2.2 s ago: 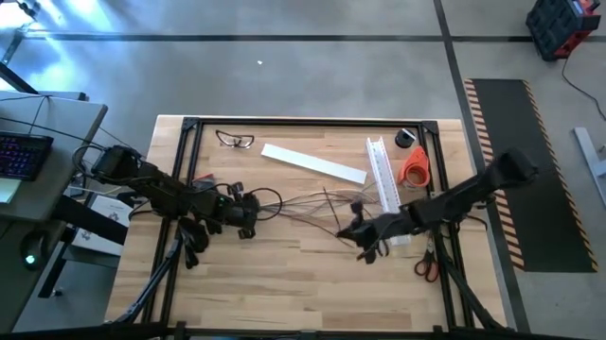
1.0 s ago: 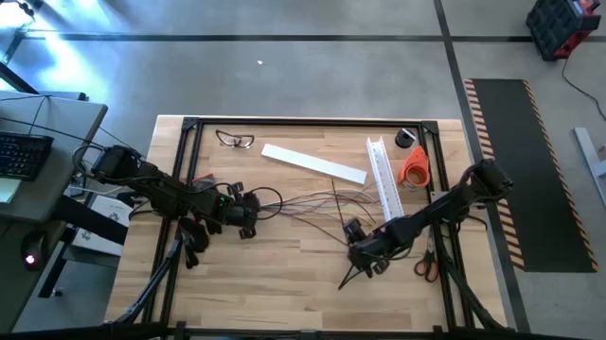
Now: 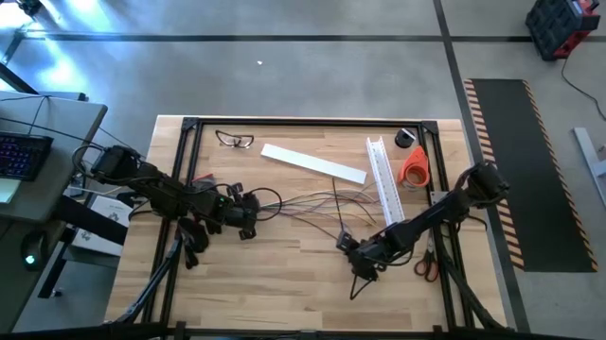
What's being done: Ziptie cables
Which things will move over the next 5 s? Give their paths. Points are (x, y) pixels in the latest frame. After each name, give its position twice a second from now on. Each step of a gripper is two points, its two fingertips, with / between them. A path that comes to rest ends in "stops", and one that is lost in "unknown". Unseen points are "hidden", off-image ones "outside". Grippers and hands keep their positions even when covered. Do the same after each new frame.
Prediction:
black zip tie: (338, 207) (338, 209) (337, 205) (340, 230) (330, 237) (309, 214) (309, 209) (310, 203) (311, 198) (308, 201) (306, 197)
bundle of thin colored cables: (317, 210) (317, 210) (318, 207) (324, 203) (332, 197) (326, 205) (320, 215) stops
robot's left gripper: (255, 209)/(255, 209) (256, 209)/(256, 209) (260, 213)/(260, 213) (272, 203)/(272, 203) (304, 178)/(304, 178) (287, 219)/(287, 219) (270, 231)/(270, 231) (285, 214)/(285, 214) (272, 227)/(272, 227) (265, 221)/(264, 225) (281, 215)/(280, 226)
robot's right gripper: (350, 257)/(344, 254) (342, 258)/(342, 258) (327, 237)/(327, 237) (360, 234)/(360, 234) (346, 247)/(346, 247) (313, 236)/(313, 236) (308, 235)/(308, 235) (286, 226)/(286, 226) (307, 226)/(307, 226) (311, 236)/(311, 236) (309, 227)/(309, 227)

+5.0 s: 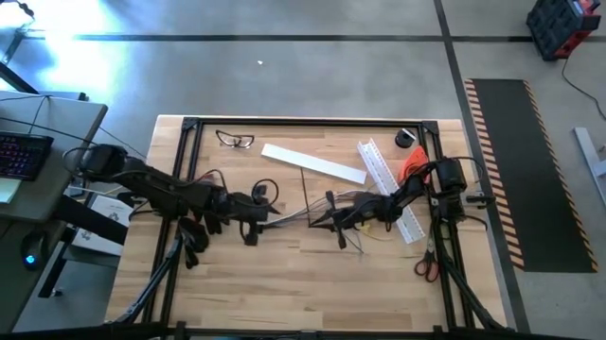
robot's left gripper: (281, 215)/(280, 226) (305, 217)/(304, 227) (314, 219)/(314, 227) (313, 225)/(313, 225) (313, 223)/(313, 223) (316, 226)/(316, 226) (313, 232)/(313, 232) (310, 236)/(310, 236) stops
robot's right gripper: (309, 227)/(309, 227) (308, 224)/(308, 224) (308, 225)/(308, 225) (308, 224)/(308, 224) (312, 221)/(312, 221) (307, 224)/(307, 224) (307, 217)/(307, 217) (309, 192)/(310, 190) (299, 185)/(304, 177) (303, 173)/(307, 166) (298, 187)/(300, 179)

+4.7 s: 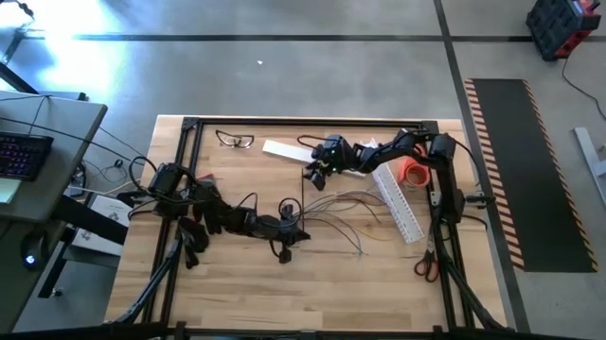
black zip tie: (303, 199) (302, 199) (302, 205) (303, 208) (301, 210) stops
robot's left gripper: (310, 237)/(310, 237) (310, 237)/(310, 237) (310, 236)/(310, 236) (300, 223)/(300, 223) (301, 224)/(301, 224) stops
robot's right gripper: (302, 178)/(305, 171) (299, 192)/(299, 185) (297, 195)/(297, 195) stops

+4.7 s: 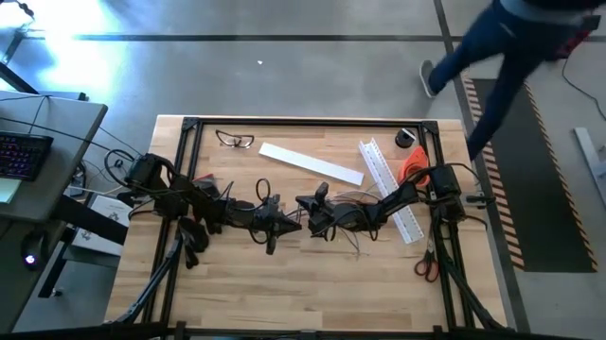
black zip tie: (300, 213) (300, 213) (299, 213) (299, 214) (299, 214) (299, 214) (299, 217) (298, 221) (297, 225) stops
robot's right gripper: (296, 198)/(296, 198) (296, 202)/(296, 202) (296, 197)/(296, 197) (296, 200)/(296, 200) (295, 201)/(295, 201) (295, 202)/(295, 202) (295, 202)/(295, 202) (294, 208)/(294, 208) (293, 216)/(293, 216) (291, 226)/(291, 226) (291, 227)/(291, 226)

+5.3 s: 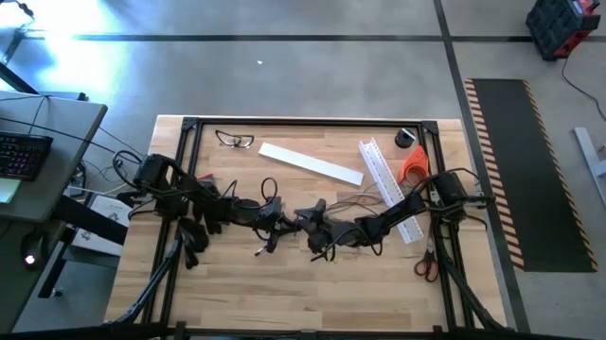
black zip tie: (296, 225) (297, 224) (299, 225) (304, 227) (304, 227) (302, 227) (302, 226) (307, 223) (310, 221) (315, 225) (316, 226)
robot's left gripper: (301, 228)/(301, 228) (301, 227)/(301, 227) (318, 237)/(318, 237) (321, 238)/(321, 238) (322, 238)/(322, 238) (317, 239)/(318, 247) (314, 234)/(316, 241) (314, 246)/(314, 251) (319, 234)/(318, 239) (322, 225)/(320, 233) (322, 230)/(321, 232)
robot's right gripper: (295, 222)/(295, 214) (308, 230)/(308, 216) (317, 247)/(320, 234) (321, 244)/(325, 235) (320, 239)/(320, 239) (321, 238)/(321, 238) (320, 239)/(320, 239) (321, 233)/(321, 233) stops

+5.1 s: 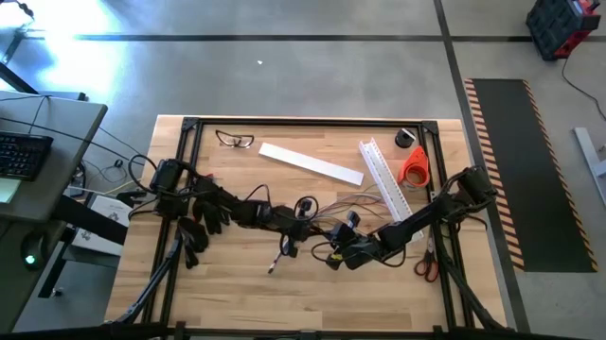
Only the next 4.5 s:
black zip tie: (316, 226) (320, 228) (318, 228) (319, 228) (320, 228) (322, 226) (323, 226) (321, 227) (325, 231) (336, 236)
robot's right gripper: (321, 233)/(321, 233) (331, 243)/(331, 243) (328, 247)/(329, 242) (327, 237)/(330, 226) (325, 230)/(325, 229) (336, 238)/(336, 238) (337, 252)/(337, 250) (324, 233)/(326, 224) (325, 233)/(325, 233) (358, 251)/(358, 251)

